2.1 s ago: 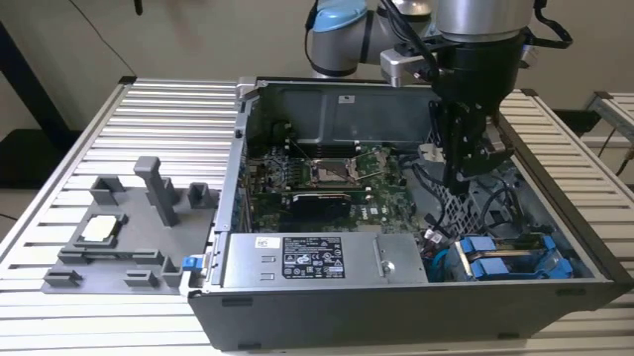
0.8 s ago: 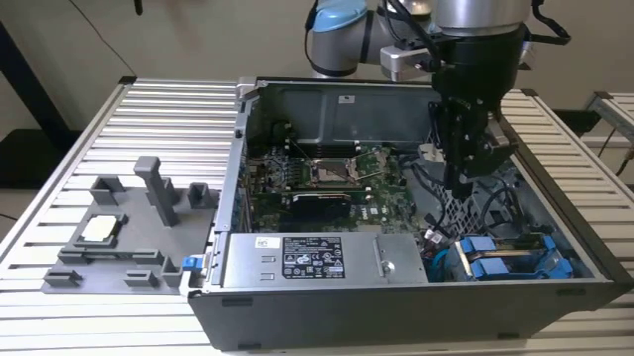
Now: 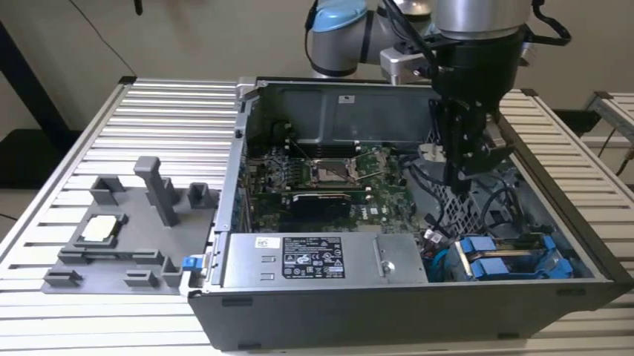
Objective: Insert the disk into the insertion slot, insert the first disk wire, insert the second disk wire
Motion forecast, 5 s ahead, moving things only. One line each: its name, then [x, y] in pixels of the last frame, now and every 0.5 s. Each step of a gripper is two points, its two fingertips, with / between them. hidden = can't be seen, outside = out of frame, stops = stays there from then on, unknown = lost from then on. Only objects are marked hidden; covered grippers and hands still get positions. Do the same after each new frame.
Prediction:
black disk cable: [426, 178] [426, 178] [426, 178] [426, 178] [426, 178] [427, 179] [427, 179] [428, 180] [429, 181] [432, 184] [437, 188]
gripper: [453, 183]/[460, 191] [455, 186]/[459, 190] [455, 185]/[459, 190] [452, 183]/[462, 195] [451, 182]/[463, 196] [453, 185]/[460, 194] [455, 187]/[458, 192] [454, 187]/[458, 192] [455, 189]/[457, 192] [459, 196]/[461, 199] [464, 203]/[467, 207]

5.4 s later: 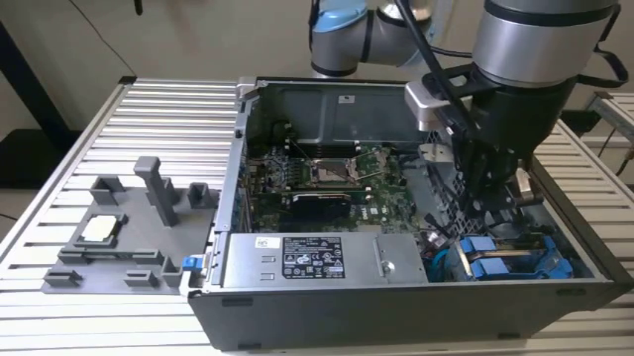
black disk cable: [442, 191] [449, 194] [457, 195] [463, 197] [469, 198] stops
gripper: [470, 208]/[472, 212] [478, 213]/[480, 216] [489, 218]/[492, 221] [503, 223]/[506, 227] [512, 227]/[515, 231] [510, 227]/[513, 231] [510, 229]/[512, 233] [510, 229]/[513, 234] [511, 231]/[514, 236] [510, 233]/[513, 238] [508, 231]/[514, 242]

